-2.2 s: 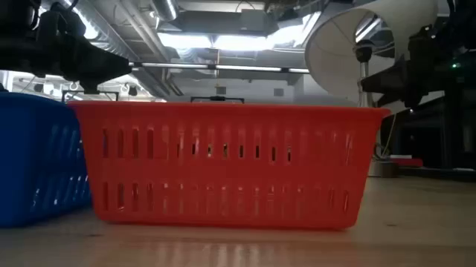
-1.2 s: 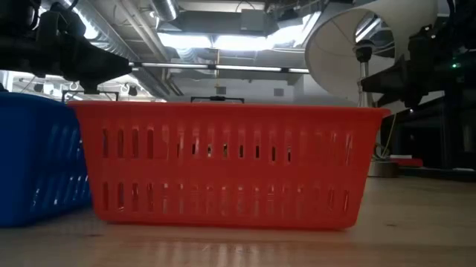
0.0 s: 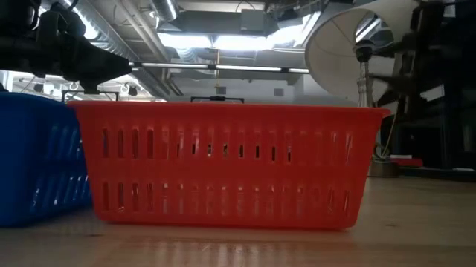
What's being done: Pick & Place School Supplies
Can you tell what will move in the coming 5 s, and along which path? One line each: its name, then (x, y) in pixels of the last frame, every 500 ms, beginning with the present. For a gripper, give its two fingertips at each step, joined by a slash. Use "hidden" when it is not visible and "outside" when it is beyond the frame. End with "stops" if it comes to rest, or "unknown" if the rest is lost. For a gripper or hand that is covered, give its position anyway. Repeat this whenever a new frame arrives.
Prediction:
robot's left gripper: (133, 70)/(130, 65) (133, 44)/(131, 34) outside (142, 27)/(141, 28) (144, 56)/(141, 56) (156, 56)/(150, 58) (170, 85)/(164, 85) (134, 129)/(120, 128) (140, 154)/(129, 154) (143, 160)/(133, 160) (133, 170)/(123, 171)
robot's right gripper: (364, 44)/(361, 63) outside outside outside outside outside (427, 27)/(436, 32) outside outside outside/(431, 0) outside

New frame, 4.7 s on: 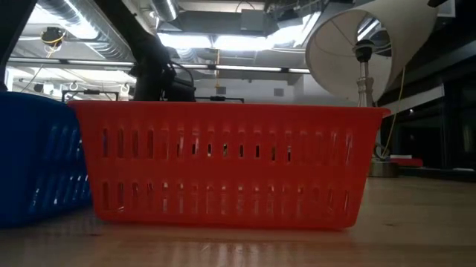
robot's left gripper: (140, 164)/(130, 165) (134, 167)/(127, 168) (131, 147)/(127, 143) (74, 112)/(70, 102) outside outside outside (166, 83)/(162, 68) (248, 129)/(253, 129) (264, 155)/(276, 155) (258, 175)/(271, 180)

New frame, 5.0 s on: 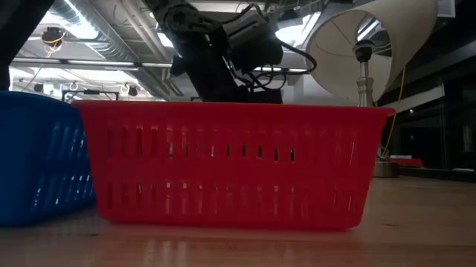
yellow rectangular box: hidden hidden hidden (117, 93) (21, 79) hidden hidden hidden hidden hidden hidden
robot's left gripper: (258, 175)/(271, 180) (262, 176)/(271, 178) (229, 132)/(234, 132) (84, 95)/(85, 87) outside outside outside (69, 57)/(48, 46) (198, 93)/(186, 89) (253, 124)/(239, 127) (287, 145)/(270, 154)

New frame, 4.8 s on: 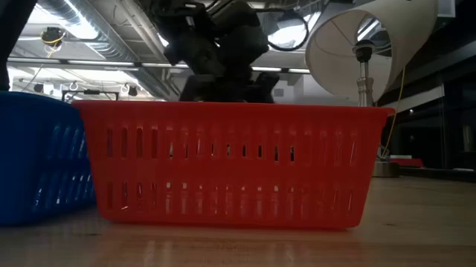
yellow rectangular box: hidden hidden hidden hidden hidden hidden hidden (142, 95) (77, 81) (25, 70) hidden
robot's left gripper: (282, 130)/(266, 137) (298, 154)/(281, 162) (306, 174)/(290, 181) (297, 185)/(281, 189) (297, 185)/(289, 184) (291, 154)/(287, 149) (221, 123)/(215, 112) (130, 92)/(126, 78) (52, 73)/(40, 54) outside outside

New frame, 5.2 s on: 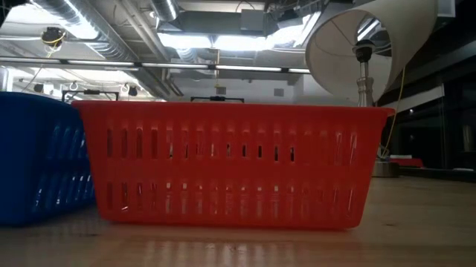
robot's left gripper: outside outside (3, 75)/outside (154, 99)/(162, 85) (184, 100)/(195, 88) (206, 79)/(209, 71) (212, 121)/(202, 124) (206, 148)/(194, 150) (208, 154)/(197, 157) (208, 154)/(197, 157) (205, 163)/(196, 165)

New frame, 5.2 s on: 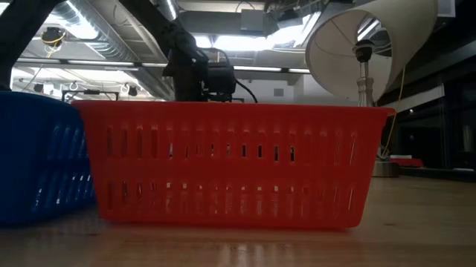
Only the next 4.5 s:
yellow and orange block: hidden hidden (213, 77) (226, 53) (225, 70) (200, 152) (179, 199) (175, 200) stops
robot's left gripper: (201, 163)/(198, 164) (205, 135)/(202, 136) (210, 91)/(209, 87) (225, 59)/(224, 51) (221, 97)/(220, 89) (217, 125)/(214, 110) (225, 97)/(227, 91) (216, 115)/(217, 111) (223, 144)/(214, 149) (221, 155)/(213, 159)

